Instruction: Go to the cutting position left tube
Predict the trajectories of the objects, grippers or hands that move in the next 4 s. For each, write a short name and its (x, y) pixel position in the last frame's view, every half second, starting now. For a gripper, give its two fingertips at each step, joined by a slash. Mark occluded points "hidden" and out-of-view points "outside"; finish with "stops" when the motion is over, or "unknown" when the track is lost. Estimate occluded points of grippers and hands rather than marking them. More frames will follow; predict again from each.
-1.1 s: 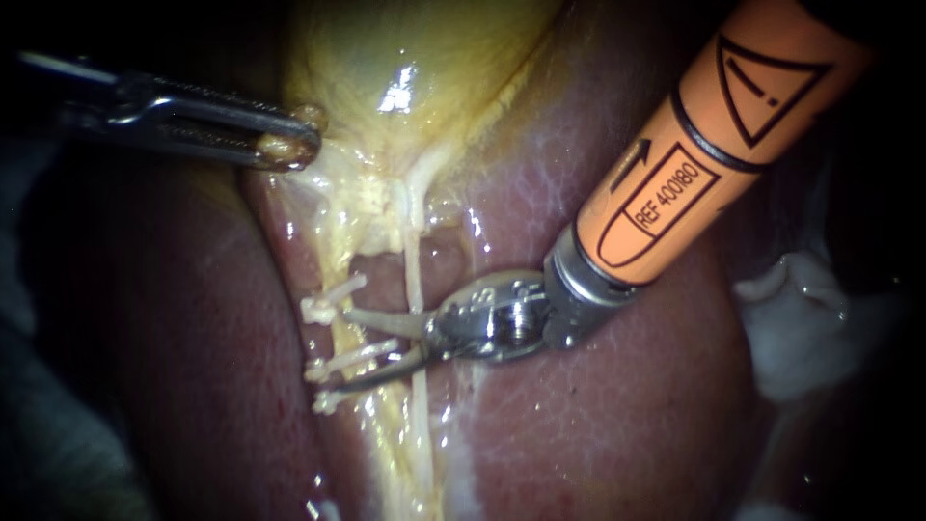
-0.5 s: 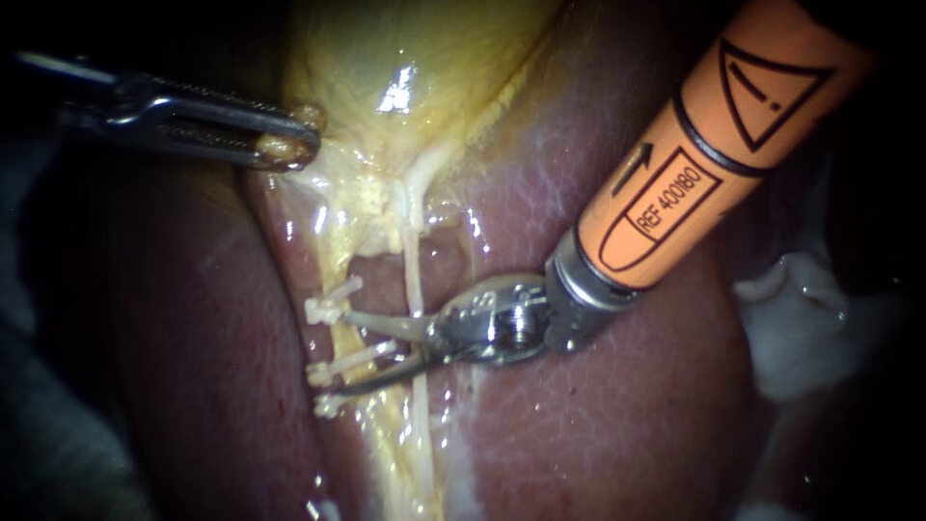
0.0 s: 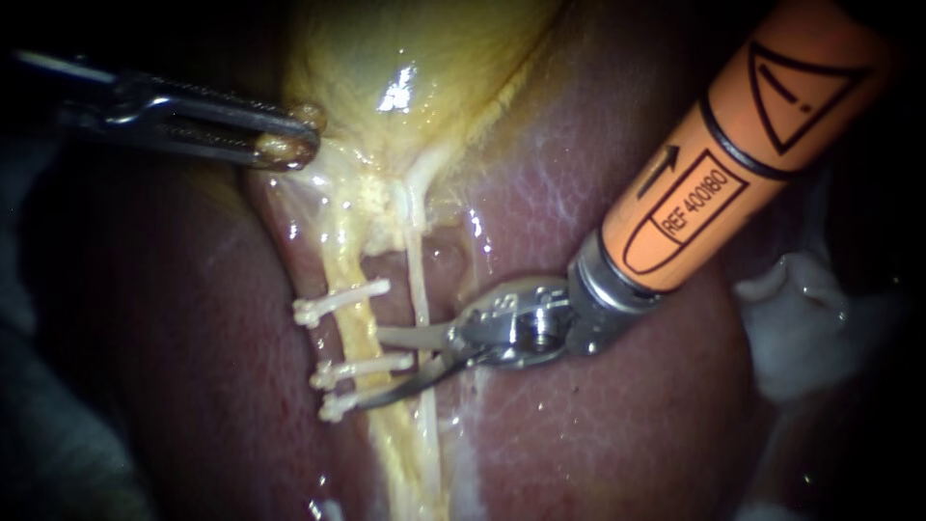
yellowish duct tube: (362, 352) (362, 352) (362, 352) (362, 352) (357, 352) (351, 352) (344, 352) (338, 353) (336, 356)
white surgical clip: (340, 301) (340, 301) (340, 301) (340, 301) (336, 302) (329, 304) (322, 308) (317, 313) (314, 317)
white surgical clip: (362, 369) (362, 369) (362, 369) (362, 369) (357, 369) (352, 372) (348, 377) (344, 384) (342, 388)
white surgical clip: (366, 397) (366, 397) (366, 397) (366, 397) (363, 395) (359, 397) (356, 403) (353, 411) (350, 417)
right gripper: (363, 333)/(352, 405) (370, 329)/(373, 407) (382, 314)/(386, 382) (376, 311)/(389, 378) (354, 322)/(364, 387) (317, 332)/(326, 396) (274, 334)/(288, 397) (244, 342)/(262, 406) (237, 350)/(258, 417)

